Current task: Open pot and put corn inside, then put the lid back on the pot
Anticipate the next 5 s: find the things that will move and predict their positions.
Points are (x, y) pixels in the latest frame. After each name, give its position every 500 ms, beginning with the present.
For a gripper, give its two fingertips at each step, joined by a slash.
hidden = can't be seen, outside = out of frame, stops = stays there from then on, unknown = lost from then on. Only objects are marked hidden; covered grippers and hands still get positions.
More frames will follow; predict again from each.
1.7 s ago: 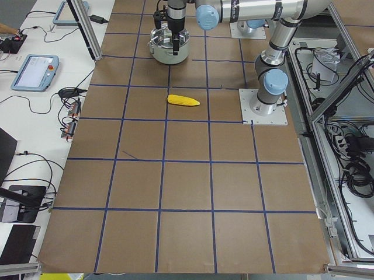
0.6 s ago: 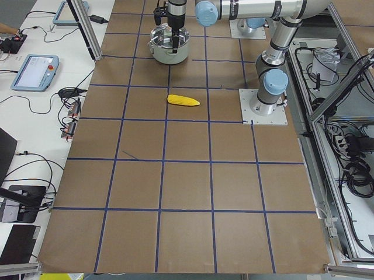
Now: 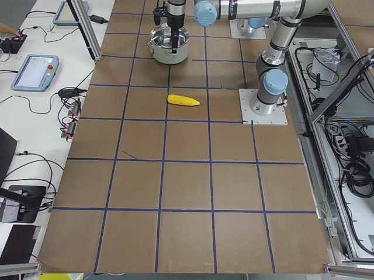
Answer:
robot's left gripper: (174, 53)/(174, 42) (174, 52)/(174, 41) (174, 53)/(174, 41) (174, 53)/(174, 42) (173, 53)/(173, 42) (173, 54)/(172, 42) (172, 54)/(172, 43) (172, 53)/(172, 41) (171, 59)/(171, 48) (169, 76)/(170, 64) (171, 86)/(172, 75)
robot's right gripper: outside (169, 8)/outside (167, 23)/(168, 15) (170, 29)/(170, 20) (171, 31)/(171, 23) (173, 33)/(173, 26) (173, 33)/(173, 27) (172, 33)/(172, 27) stops

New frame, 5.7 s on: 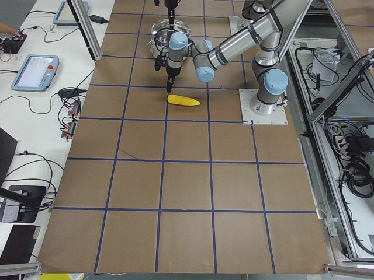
yellow corn cob: (183, 101) (183, 101) (183, 101) (183, 101) (183, 101) (183, 101) (183, 101) (183, 101) (182, 100) (183, 86) (184, 73)
glass pot lid: (171, 30) (167, 17) (164, 4) hidden hidden hidden hidden (178, 0) hidden hidden hidden
robot's left gripper: (169, 92)/(172, 81) (168, 94)/(172, 82) (169, 96)/(173, 85) (170, 97)/(174, 86) (171, 98)/(176, 87) (175, 101)/(179, 90) (178, 107)/(181, 95) (179, 106)/(182, 95) (179, 102)/(180, 97) (178, 96)/(179, 94) (182, 76)/(182, 74)
robot's right gripper: (171, 29)/(171, 24) (170, 14)/(170, 9) outside outside outside outside outside outside stops

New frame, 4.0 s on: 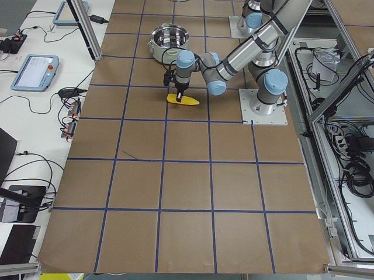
yellow corn cob: (182, 100) (183, 86) (184, 73) (184, 60) (178, 48) (172, 36) (170, 32) (169, 30) (167, 28) (168, 30) (169, 34)
robot's left gripper: (179, 102)/(180, 97) (178, 96)/(179, 94) (182, 76)/(182, 74) (182, 61)/(182, 59) (176, 47)/(175, 44) (169, 36)/(168, 34) (169, 32)/(169, 30) (165, 30)/(165, 28) (164, 30)/(164, 28) (165, 32)/(165, 30) (166, 35)/(165, 29)

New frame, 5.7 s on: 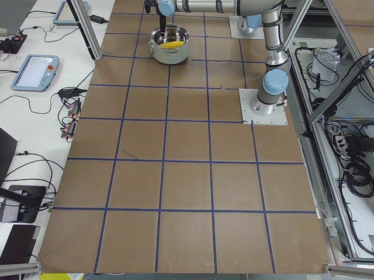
glass pot lid: hidden hidden hidden (174, 15) (172, 27) (171, 31) (170, 33) stops
robot's left gripper: (162, 37)/(162, 28) (161, 47)/(164, 37) (170, 51)/(172, 41) (172, 52)/(174, 41) (177, 51)/(179, 40) stops
robot's right gripper: outside outside outside (173, 10)/(174, 5) (172, 24)/(172, 19) (171, 29)/(171, 25) (170, 31)/(170, 27) stops

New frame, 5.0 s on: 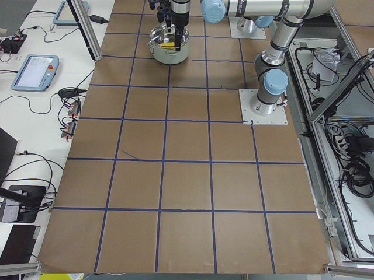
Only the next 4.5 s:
robot's right gripper: (170, 32)/(169, 28) (169, 32)/(169, 27) (169, 31)/(169, 26) (169, 31)/(169, 26) (168, 30)/(167, 22) (159, 14)/(160, 6) outside outside stops

